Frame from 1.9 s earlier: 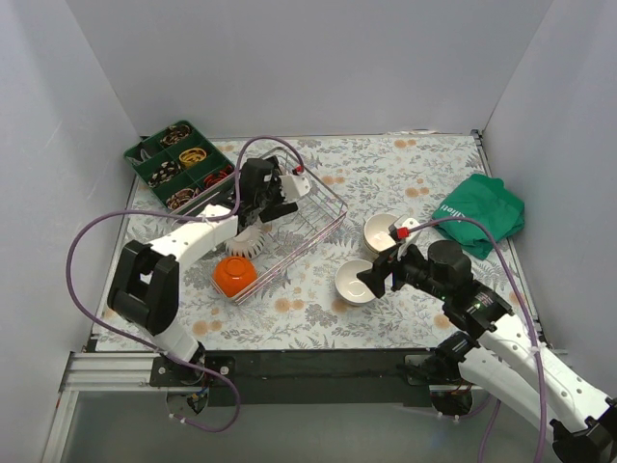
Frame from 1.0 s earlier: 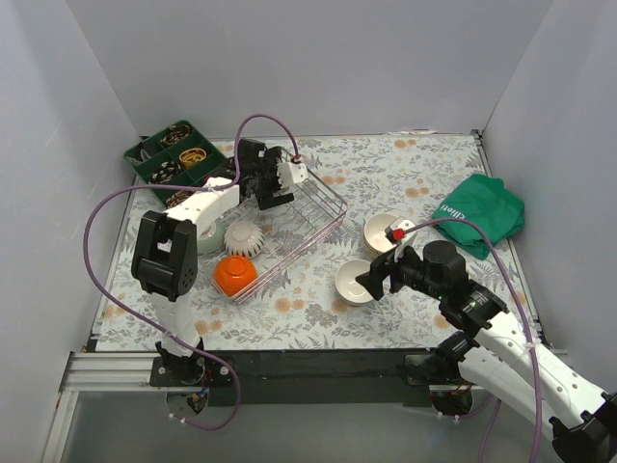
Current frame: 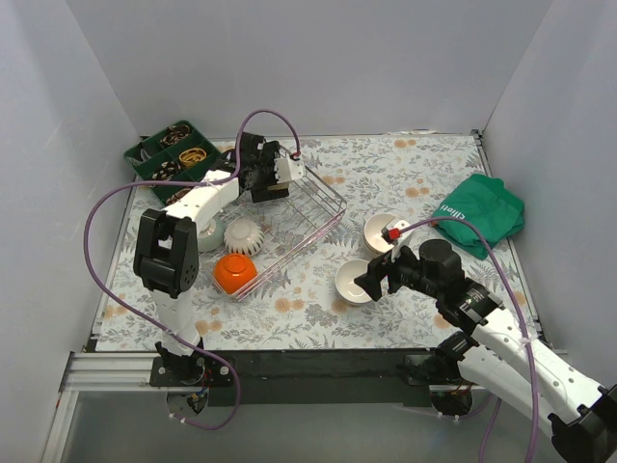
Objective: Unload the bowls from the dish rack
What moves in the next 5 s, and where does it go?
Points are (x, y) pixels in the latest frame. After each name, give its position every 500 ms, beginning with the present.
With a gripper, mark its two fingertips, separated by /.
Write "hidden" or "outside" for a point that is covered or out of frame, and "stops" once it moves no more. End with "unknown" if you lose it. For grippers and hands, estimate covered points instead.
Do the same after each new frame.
black bowl: (236, 166) (242, 167) (246, 168) (250, 170) (249, 169) (247, 164) (247, 161) (253, 163) (261, 166) stops
robot's left gripper: (262, 160)/(269, 192) (268, 163)/(273, 194) (270, 167)/(273, 192) (280, 172)/(281, 182) (271, 159)/(276, 186) (271, 160)/(278, 187) (271, 163)/(278, 186) (275, 162)/(280, 184) (279, 152)/(284, 175) (271, 150)/(282, 170) (262, 137)/(285, 149)

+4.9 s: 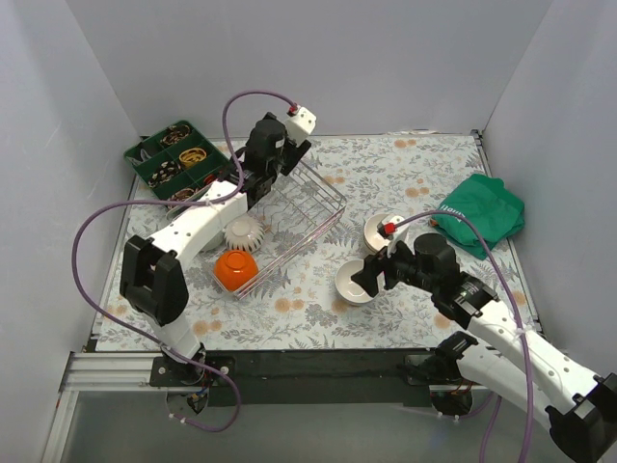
black bowl: (260, 160) (266, 182) (282, 189) (297, 198) (302, 202) (333, 216) (386, 222) (387, 228) stops
robot's left gripper: (265, 136)/(286, 151) (260, 166)/(285, 171) (262, 177)/(286, 176) (275, 190)/(296, 186) (286, 185)/(291, 184) (251, 176)/(284, 174) (229, 176)/(266, 174) stops
robot's right gripper: (351, 276)/(371, 258) (336, 251)/(355, 236) (319, 215)/(336, 206) (305, 202)/(317, 197) (311, 199)/(311, 199) (350, 212)/(350, 212) (404, 224)/(404, 224) (404, 232)/(404, 232) (405, 233)/(405, 233) (395, 229)/(413, 231) (409, 223)/(418, 224)

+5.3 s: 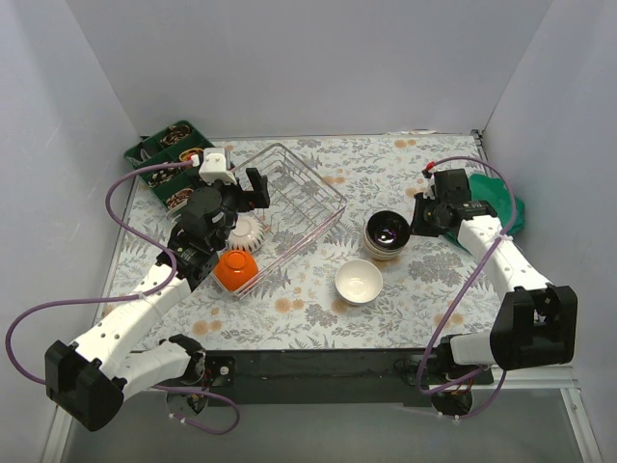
robot's left gripper: (228, 176)/(266, 176) (230, 178)/(267, 177) (232, 200)/(268, 201) (228, 219)/(262, 227) (237, 227)/(256, 234) (235, 213)/(259, 219) (231, 216)/(259, 230) (232, 223)/(255, 244) (234, 220)/(255, 241) (239, 221)/(257, 237) (241, 218)/(257, 230)
robot's right gripper: (410, 231)/(412, 231) (408, 228)/(412, 229) (402, 229)/(415, 229) (386, 243)/(409, 241) (381, 240)/(406, 234) stops

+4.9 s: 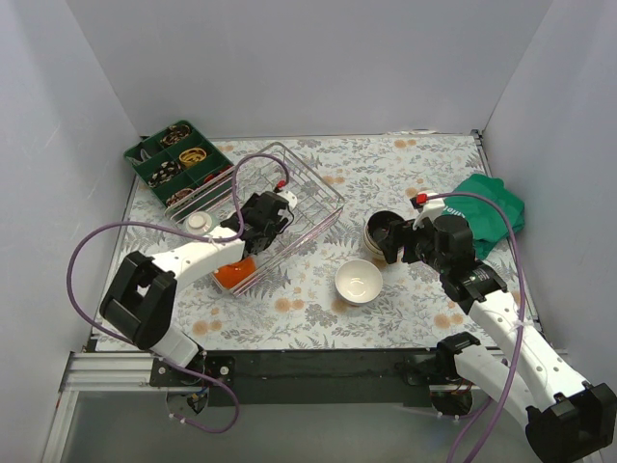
striped white bowl: hidden hidden (253, 206) (275, 194) (299, 201) (309, 205) (355, 232) (401, 258) (430, 281) (425, 282) (423, 282)
robot's left gripper: (241, 220)/(257, 232) (240, 209)/(258, 219) (241, 196)/(262, 199) (266, 191)/(285, 187) (286, 205)/(301, 199) (288, 208)/(301, 201) (242, 194)/(274, 190) (208, 216)/(246, 212) (202, 219)/(240, 215) (205, 220)/(243, 218) (222, 234)/(258, 230)
robot's right gripper: (379, 242)/(404, 235) (375, 245)/(398, 237) (354, 248)/(372, 238) (319, 244)/(331, 227) (296, 233)/(305, 213) (295, 225)/(295, 225) (323, 243)/(323, 243) (377, 269)/(377, 269) (408, 280)/(408, 280) (397, 276)/(410, 277) (394, 254)/(417, 253)

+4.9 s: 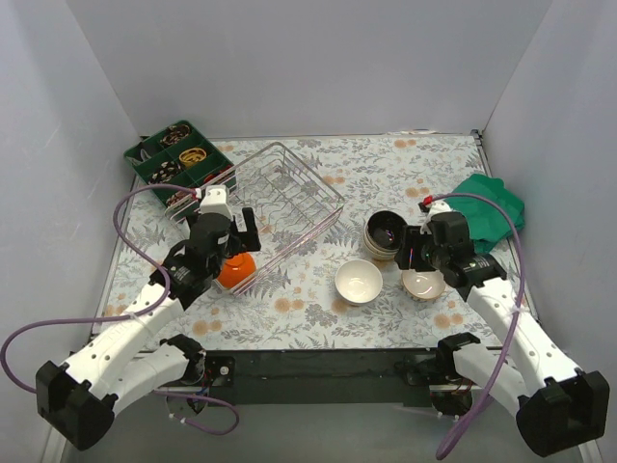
orange bowl: (233, 268) (235, 268) (246, 262) stops
robot's left gripper: (220, 230)/(256, 228) (234, 255)/(264, 248) (250, 251)/(278, 242) (248, 239)/(278, 231) (209, 216)/(243, 210) (199, 216)/(230, 219) (197, 219)/(226, 226) (194, 220)/(220, 227) (198, 222)/(220, 228) (203, 214)/(226, 217) (204, 206)/(230, 204)
robot's right gripper: (396, 257)/(415, 256) (395, 258)/(417, 256) (391, 259)/(413, 256) (389, 258)/(410, 255) (386, 259)/(407, 254) (384, 260)/(405, 255) (383, 260)/(403, 255) (383, 260)/(403, 255) (383, 260)/(403, 255) (384, 260)/(404, 255) (380, 262)/(398, 255)

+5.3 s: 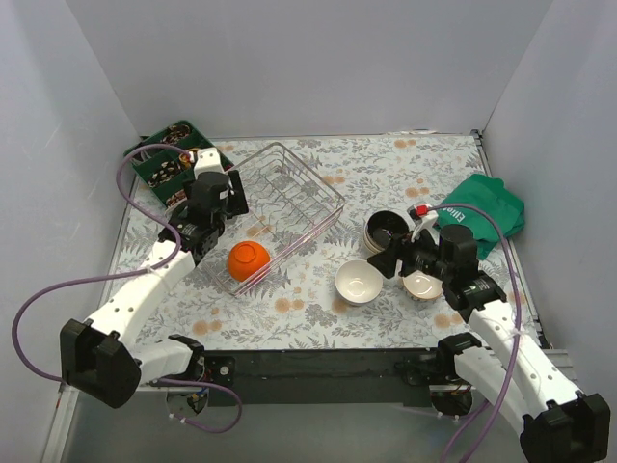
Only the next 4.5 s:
pale green bowl: hidden (268, 207) (288, 211) (290, 208) (306, 219) (341, 247) (366, 274) (365, 284) stops
robot's left gripper: (212, 200)/(238, 195) (256, 205)/(276, 200) (272, 210)/(288, 203) (275, 211)/(289, 204) (259, 204)/(283, 196) (217, 195)/(250, 187) (205, 195)/(240, 187) stops
robot's right gripper: (368, 258)/(384, 250) (318, 244)/(329, 228) (282, 242)/(292, 224) (279, 226)/(279, 226) (292, 234)/(292, 234) (337, 265)/(337, 265) (350, 285)/(350, 285) (348, 297)/(352, 292) (346, 299)/(356, 286) (345, 299)/(353, 290)

